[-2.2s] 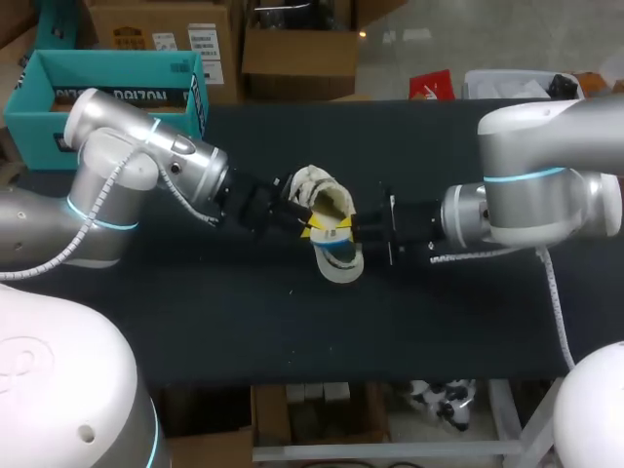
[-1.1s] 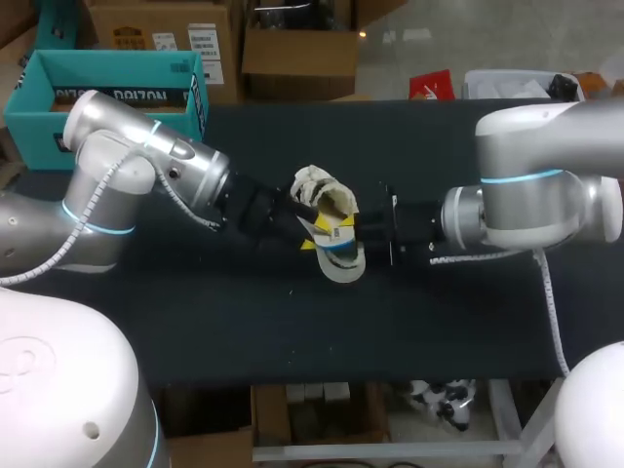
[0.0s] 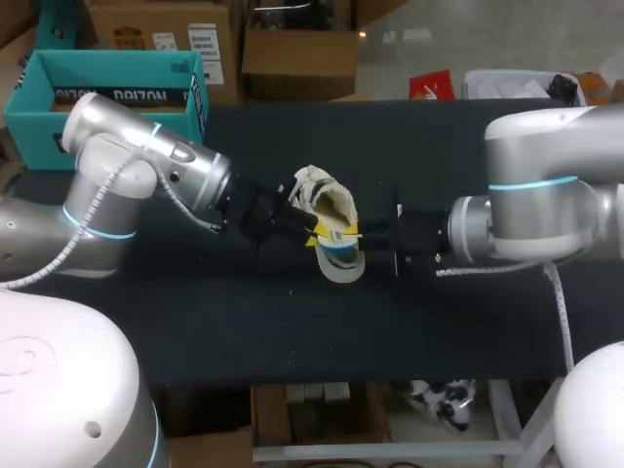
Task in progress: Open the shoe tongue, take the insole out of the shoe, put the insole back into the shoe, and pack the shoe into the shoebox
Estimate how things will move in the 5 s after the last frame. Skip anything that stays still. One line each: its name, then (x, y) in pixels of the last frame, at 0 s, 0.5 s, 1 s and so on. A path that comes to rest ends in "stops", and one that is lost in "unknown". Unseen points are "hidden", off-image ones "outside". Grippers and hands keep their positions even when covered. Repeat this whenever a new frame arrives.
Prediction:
robot's left gripper: (323, 235) (320, 231) (319, 230) (321, 233) (317, 232) (315, 232) (320, 233) (322, 234) (325, 233) (312, 224) (290, 199)
robot's right gripper: (350, 239) (346, 231) (342, 230) (340, 230) (340, 231) (341, 232) (345, 243) (345, 242) (348, 238) (346, 246) (349, 252)

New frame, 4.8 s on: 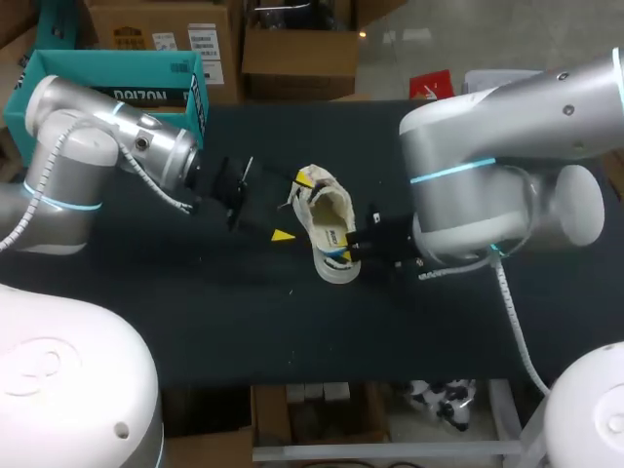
robot's left gripper: (300, 209) (283, 193) (277, 191) (266, 190) (265, 187) (273, 182) (265, 179) (261, 176) (261, 181) (262, 195) (270, 196)
robot's right gripper: (346, 251) (355, 252) (357, 253) (344, 250) (341, 250) (342, 251) (344, 251) (340, 251) (358, 243) (384, 231) (395, 227)

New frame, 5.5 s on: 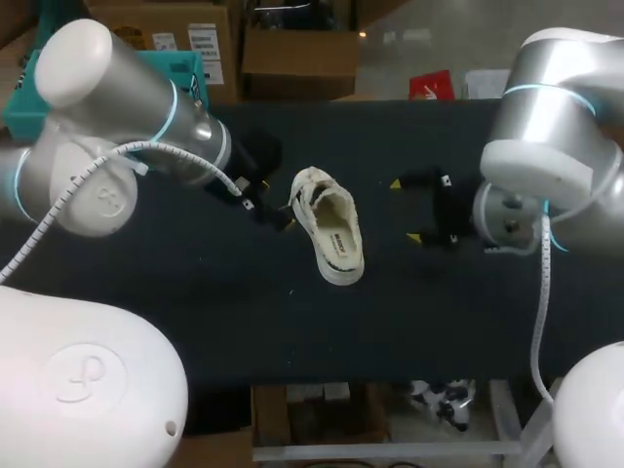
robot's left gripper: (274, 202) (280, 199) (284, 200) (285, 200) (287, 202) (298, 212) (301, 217) (303, 215) (307, 210) (312, 212) (315, 210)
robot's right gripper: (409, 212) (410, 207) (419, 192) (422, 191) (422, 190) (423, 184) (429, 182) (425, 181) (426, 181) (429, 187) (428, 187)

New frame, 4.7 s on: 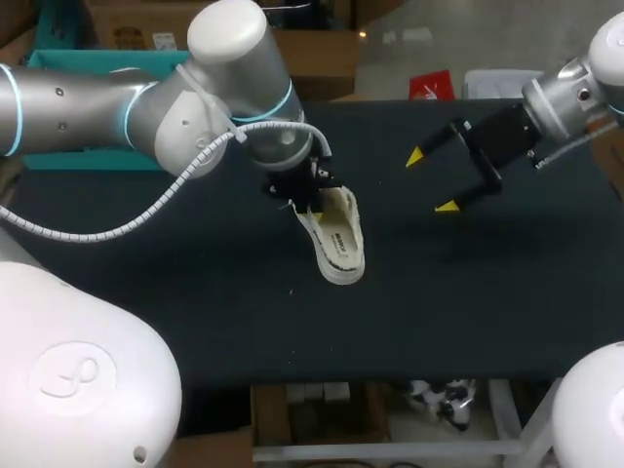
white insole with blue underside: (332, 228) (321, 218) (307, 206) (286, 182) (266, 146) (243, 115) (200, 92) (152, 72) (118, 63) (117, 79) (126, 90)
black and white sneaker: (330, 224) (319, 213) (308, 199) (293, 172) (275, 141) (253, 110) (209, 87) (159, 67) (125, 58) (122, 74) (130, 84)
robot's left gripper: (313, 212) (313, 206) (288, 185) (275, 153) (260, 112) (242, 78) (161, 41) (112, 27) (102, 26) (102, 45) (115, 57)
robot's right gripper: (429, 187) (424, 184) (422, 184) (419, 173) (411, 172) (413, 179) (413, 179) (393, 164) (389, 169) (398, 170) (416, 171)

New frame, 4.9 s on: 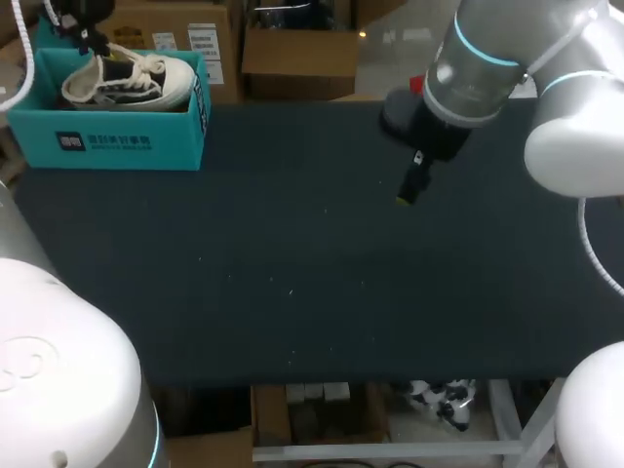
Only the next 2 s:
white insole with blue underside: (125, 88) (127, 97) (123, 103) (129, 107) (132, 108)
black and white sneaker: (130, 82) (130, 92) (126, 99) (131, 104) (134, 105)
teal shoebox: (109, 109) (117, 107) (117, 108) stops
robot's left gripper: (111, 53) (115, 68) (116, 78) (124, 94) (121, 73)

